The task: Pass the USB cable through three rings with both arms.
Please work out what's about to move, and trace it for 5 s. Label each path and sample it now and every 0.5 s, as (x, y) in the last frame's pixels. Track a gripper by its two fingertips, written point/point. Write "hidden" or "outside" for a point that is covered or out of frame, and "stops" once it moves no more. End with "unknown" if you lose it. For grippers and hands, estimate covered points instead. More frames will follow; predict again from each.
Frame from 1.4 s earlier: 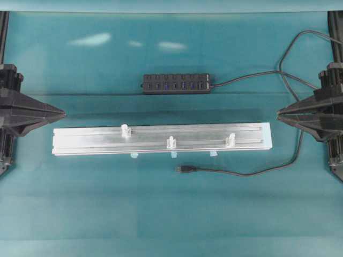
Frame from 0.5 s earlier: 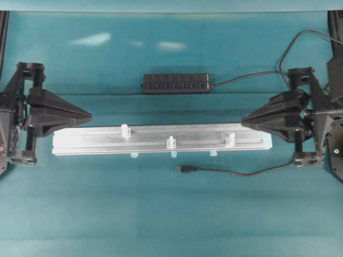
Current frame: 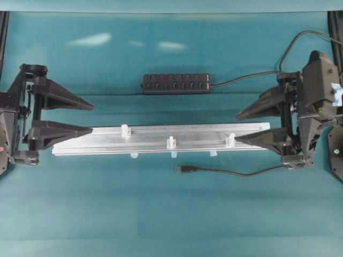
robot's right gripper: (240, 133)/(240, 119) (229, 139)/(229, 138) (212, 155)/(213, 139) (205, 170)/(205, 145) (198, 173)/(197, 150) (198, 177)/(198, 155) (203, 181)/(203, 159) (202, 181)/(202, 159) (202, 180)/(202, 161) (200, 173)/(200, 169) (201, 172)/(201, 171)

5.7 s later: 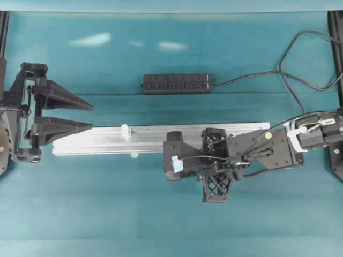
robot's left gripper: (90, 105)/(90, 126) (91, 106)/(90, 127) (90, 105)/(90, 126) (90, 103)/(90, 124) (90, 101)/(90, 122) (95, 93)/(95, 114) (107, 92)/(108, 114) (115, 91)/(116, 117) (123, 87)/(125, 115) stops
robot's right gripper: (201, 172)/(201, 171) (201, 172)/(201, 171) (200, 170)/(200, 169) (210, 135)/(210, 135) (246, 114)/(246, 113) (277, 114)/(277, 113) (284, 124)/(284, 123) (281, 133)/(281, 133) (270, 138)/(270, 138) (262, 139)/(262, 139) (254, 140)/(254, 139)

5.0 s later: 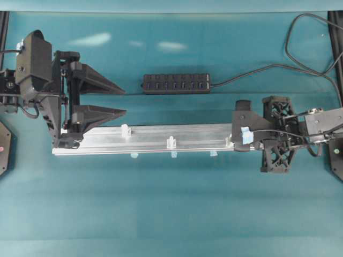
black USB cable plug: (236, 140) (231, 139) (227, 139) (226, 139) (225, 139) stops
robot's left gripper: (123, 87)/(125, 115) (122, 89)/(124, 117) (146, 93)/(150, 120) (181, 96)/(187, 127) (204, 125)/(207, 155) (215, 123)/(218, 154) (216, 125)/(219, 155) (221, 123)/(224, 151) (221, 132)/(222, 144) (221, 136)/(222, 143) (221, 136)/(222, 143)
robot's right gripper: (254, 140)/(254, 139) (247, 141)/(247, 141) (241, 141)/(241, 141) (239, 142)/(239, 141) (238, 140)/(238, 140) stops

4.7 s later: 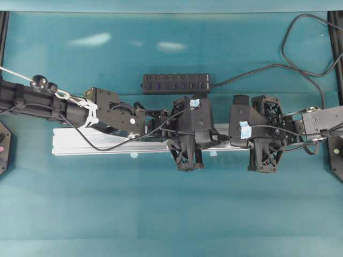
black USB cable plug: (222, 138) (222, 138) (215, 139) (209, 135) (202, 132) (200, 131) (199, 131) (199, 131) (198, 131) hidden hidden
robot's left gripper: (221, 136)/(222, 143) (221, 136)/(222, 143) (213, 137)/(214, 144) (210, 133)/(211, 141) (201, 130)/(202, 137) (200, 129)/(200, 137) (200, 129)/(200, 137) (200, 128)/(200, 136) (196, 130)/(197, 137) (196, 119)/(198, 137) (183, 104)/(187, 137)
robot's right gripper: (237, 140)/(237, 140) (237, 146)/(237, 134) (236, 154)/(238, 122) (225, 153)/(227, 120) (216, 150)/(218, 118) (213, 148)/(216, 118) (213, 143)/(214, 122) (211, 133)/(211, 133) (210, 134)/(210, 134) (213, 134)/(213, 134) (209, 134)/(209, 134)

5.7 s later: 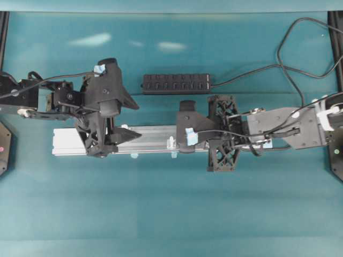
black USB cable plug: hidden hidden hidden (169, 141) (167, 140) (165, 140) (165, 140) (165, 140) (165, 139) (165, 139) (161, 139)
robot's left gripper: (139, 104)/(142, 138) (137, 104)/(140, 138) (137, 105)/(140, 138) (135, 105)/(138, 139) (135, 107)/(138, 141) (151, 120)/(153, 152) (158, 124)/(160, 155) (162, 124)/(164, 154) (164, 135)/(164, 143) (164, 135)/(165, 143) (159, 135)/(160, 143)
robot's right gripper: (200, 138)/(200, 138) (194, 140)/(194, 140) (188, 141)/(188, 141) (181, 142)/(181, 141) (178, 142)/(178, 141) (177, 140)/(177, 140) (177, 141)/(177, 141) (177, 141)/(177, 141) (177, 141)/(177, 140) (178, 141)/(178, 140) (183, 156)/(184, 125)

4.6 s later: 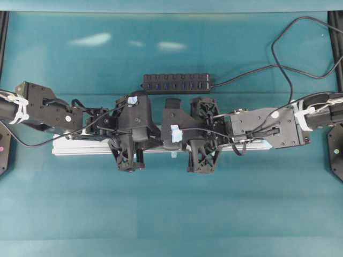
black USB cable plug: (165, 139) (159, 139) (153, 137) (148, 136) (143, 134) (143, 134) (142, 133) (140, 131) hidden hidden hidden
robot's left gripper: (163, 135)/(164, 143) (158, 135)/(158, 143) (151, 134)/(151, 141) (142, 131)/(142, 139) (141, 130)/(141, 138) (141, 130)/(141, 138) (141, 129)/(141, 137) (141, 126)/(141, 136) (133, 115)/(135, 142) (105, 106)/(106, 133) (93, 100)/(95, 127)
robot's right gripper: (179, 142)/(179, 139) (182, 154)/(184, 125) (177, 152)/(179, 122) (163, 150)/(165, 120) (155, 143)/(158, 114) (154, 144)/(156, 118) (151, 134)/(151, 133) (150, 134)/(151, 132) (150, 132)/(150, 131) (145, 126)/(145, 125) (152, 127)/(152, 127)

